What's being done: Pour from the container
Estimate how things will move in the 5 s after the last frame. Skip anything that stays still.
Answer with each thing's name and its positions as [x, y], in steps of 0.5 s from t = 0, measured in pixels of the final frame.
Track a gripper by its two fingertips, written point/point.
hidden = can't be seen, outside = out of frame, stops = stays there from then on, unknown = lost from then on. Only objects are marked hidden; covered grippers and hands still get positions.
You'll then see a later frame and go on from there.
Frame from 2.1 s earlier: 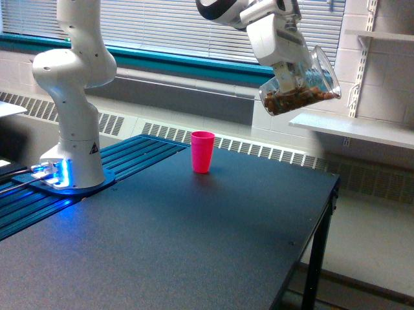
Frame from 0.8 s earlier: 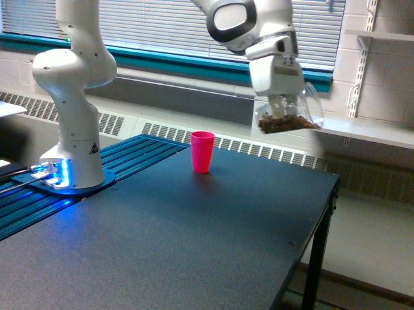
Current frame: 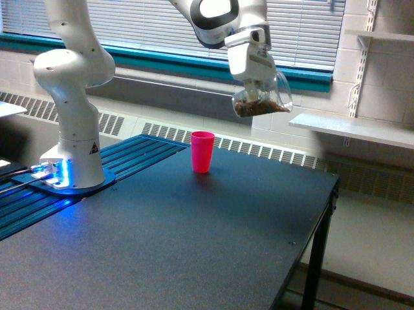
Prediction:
clear plastic cup: [263, 96] [248, 94] [233, 92] [225, 94] [218, 97] [212, 98] [210, 98] [203, 102] [190, 106] [184, 108] [182, 110]
brown almonds: [258, 108] [243, 105] [228, 102] [220, 104] [212, 106] [207, 107] [206, 106] [198, 110] [187, 114] [182, 115] [180, 116]
gripper: [260, 102]/[261, 102] [244, 101]/[246, 102] [231, 97]/[232, 97] [219, 99]/[220, 100] [213, 100]/[215, 100] [209, 103]/[211, 104] [210, 100]/[211, 100] [201, 106]/[202, 106] [187, 108]/[189, 108] [180, 111]/[181, 111] [179, 111]/[180, 111]

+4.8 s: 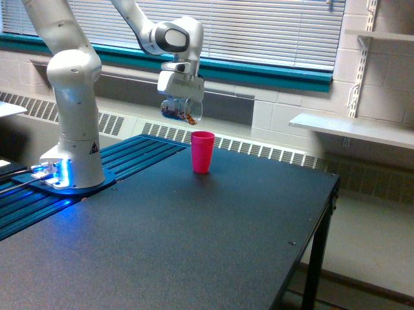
brown almonds: [180, 116] [180, 116] [182, 117] [185, 118] [187, 119] [188, 120] [188, 120] [188, 120] [191, 122] [194, 125] [206, 165]

